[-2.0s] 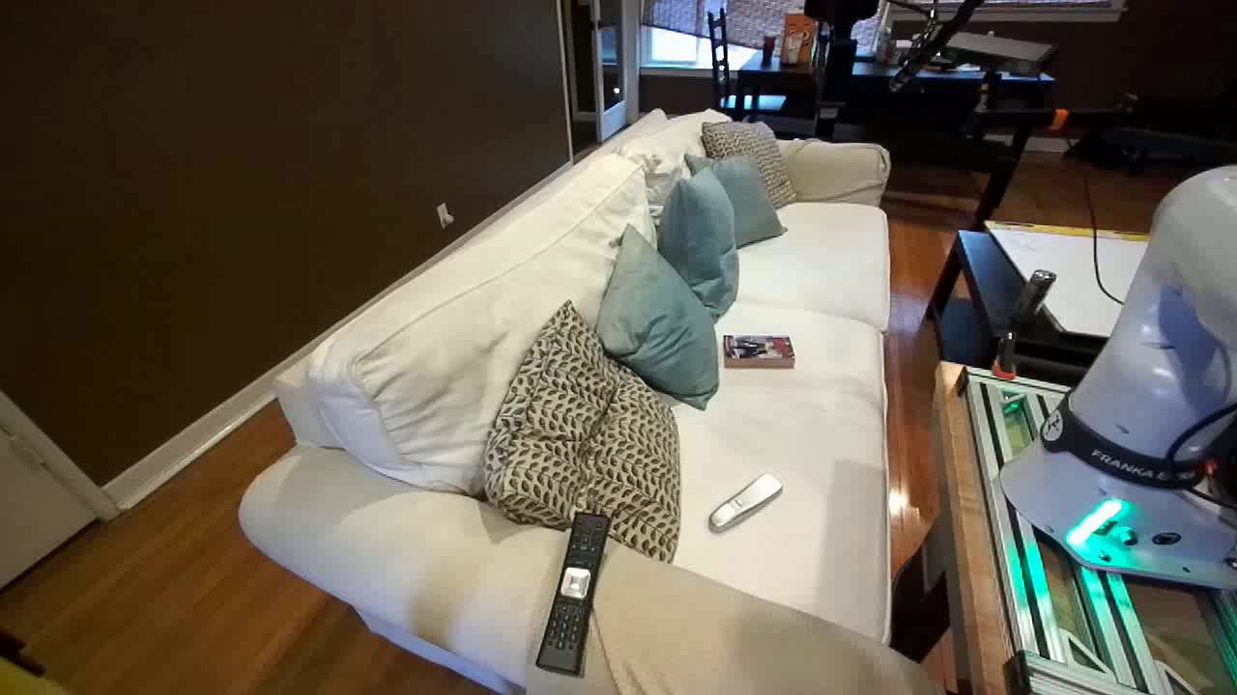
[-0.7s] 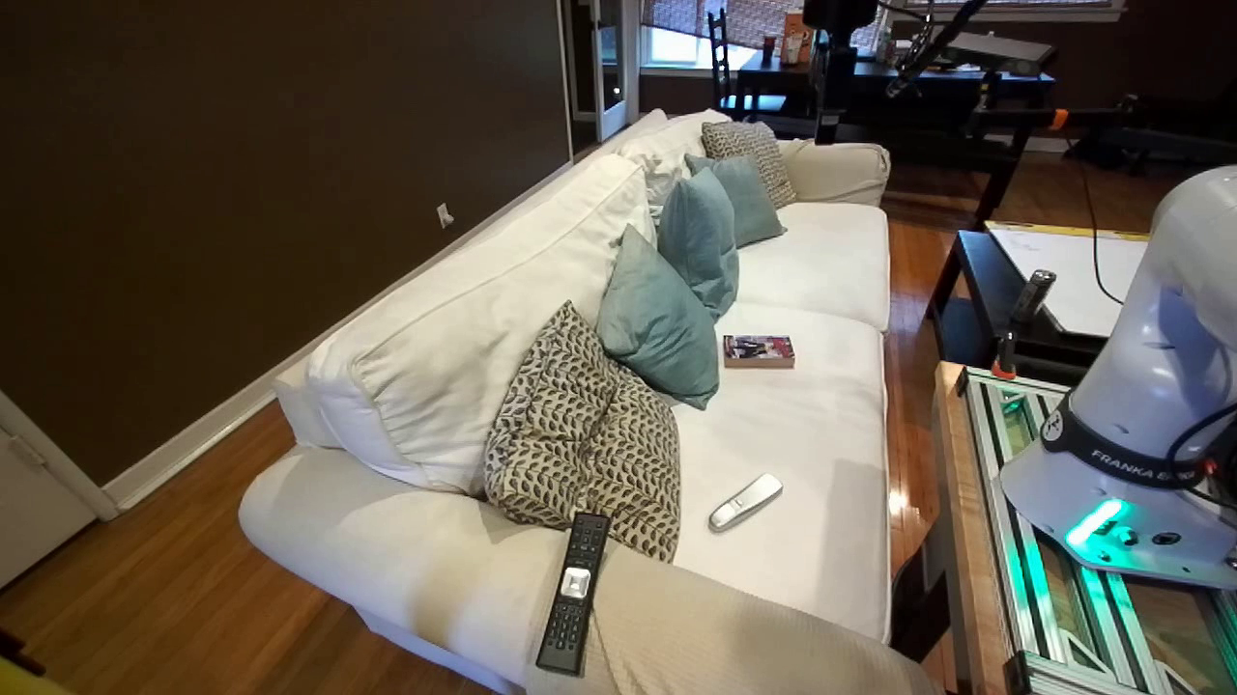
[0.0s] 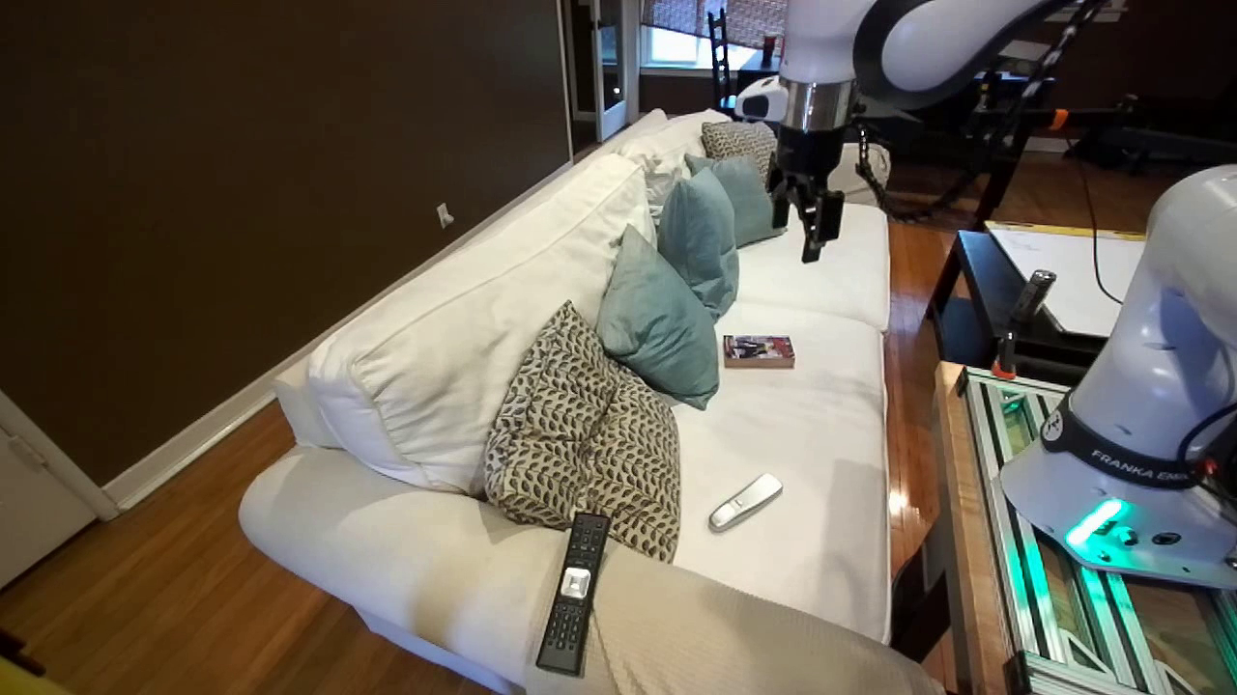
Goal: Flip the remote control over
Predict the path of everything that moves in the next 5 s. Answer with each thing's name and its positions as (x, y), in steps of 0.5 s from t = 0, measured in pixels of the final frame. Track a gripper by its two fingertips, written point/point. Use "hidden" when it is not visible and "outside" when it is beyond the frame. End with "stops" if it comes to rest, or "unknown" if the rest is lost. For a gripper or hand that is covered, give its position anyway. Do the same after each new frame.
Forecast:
gripper: (780, 226)/(809, 258) (760, 301)/(794, 333) (755, 305)/(789, 338) (758, 309)/(792, 341) (755, 355)/(794, 385) (735, 414)/(777, 443) (720, 453)/(762, 480) (725, 462)/(766, 488) (724, 489)/(761, 520) (712, 491)/(743, 525) (698, 503)/(726, 535)

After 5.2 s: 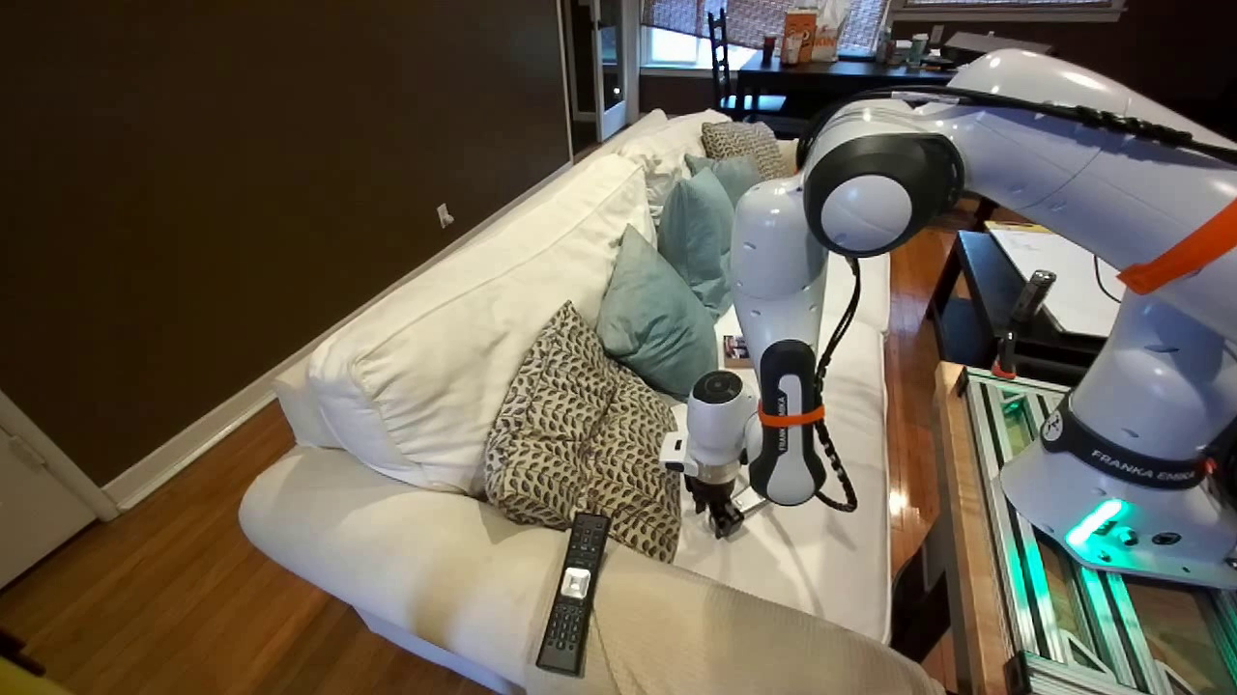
silver remote control: (746, 502) (746, 501) (748, 488) (750, 484) (752, 479) (755, 480) stops
gripper: (700, 510)/(720, 534) (705, 513)/(717, 528) (706, 500)/(718, 514) (710, 490)/(726, 503) (723, 487)/(742, 499) (728, 491)/(748, 503) (726, 494)/(747, 506) (726, 494)/(747, 506) (726, 494)/(747, 506) (726, 495)/(747, 507) (739, 489)/(760, 502)

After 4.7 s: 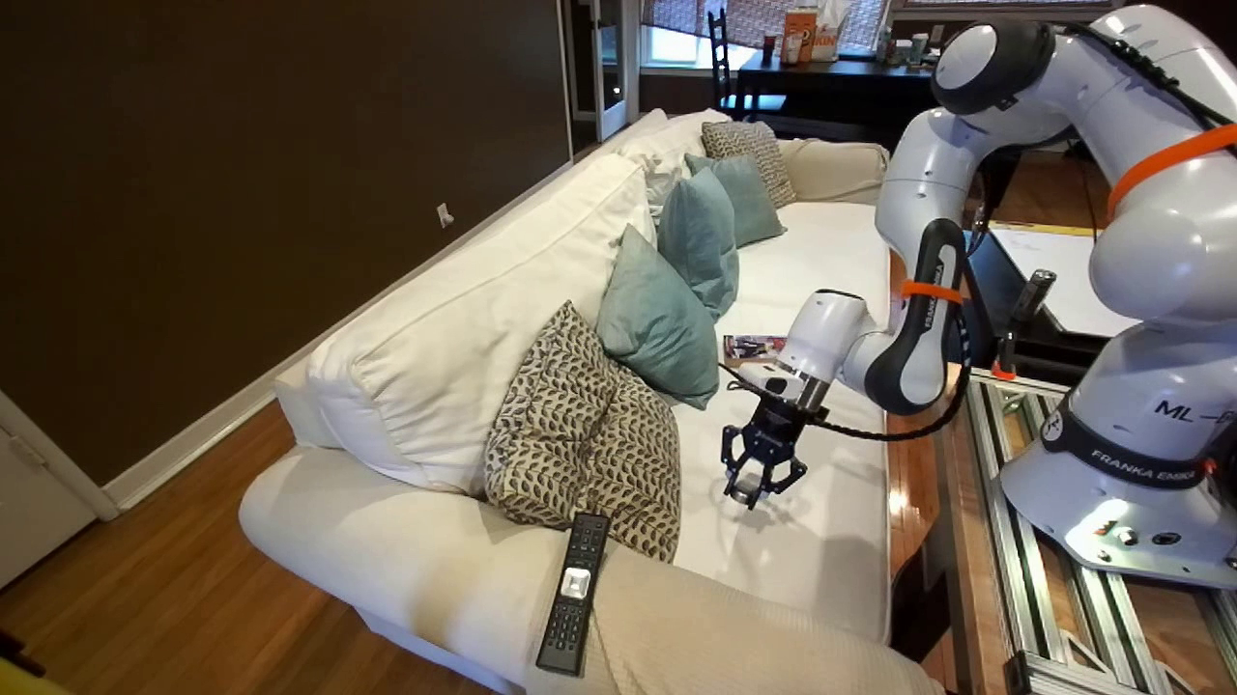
silver remote control: (756, 483) (765, 481) (769, 486) (769, 487) (762, 502) (755, 494) (741, 464) stops
gripper: (729, 494)/(750, 507) (744, 489)/(766, 503) (747, 495)/(769, 509) (746, 494)/(768, 509) (743, 502)/(765, 516) (741, 517)/(765, 527) (732, 451)/(754, 460) (727, 435)/(748, 442) (726, 444)/(747, 450) (724, 458)/(745, 463) (730, 443)/(750, 448)

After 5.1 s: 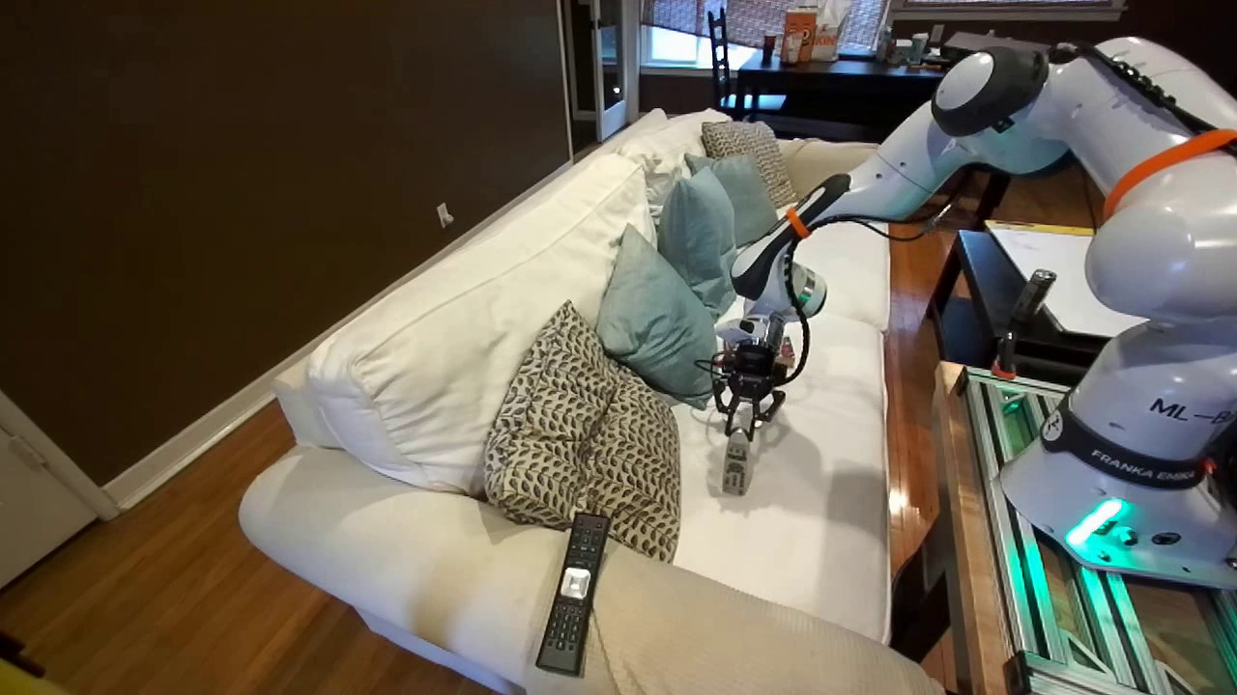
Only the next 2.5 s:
gripper: (733, 437)/(752, 441) (743, 424)/(765, 427) (734, 425)/(775, 437) (744, 416)/(780, 442) (770, 412)/(796, 444) (778, 405)/(802, 439)

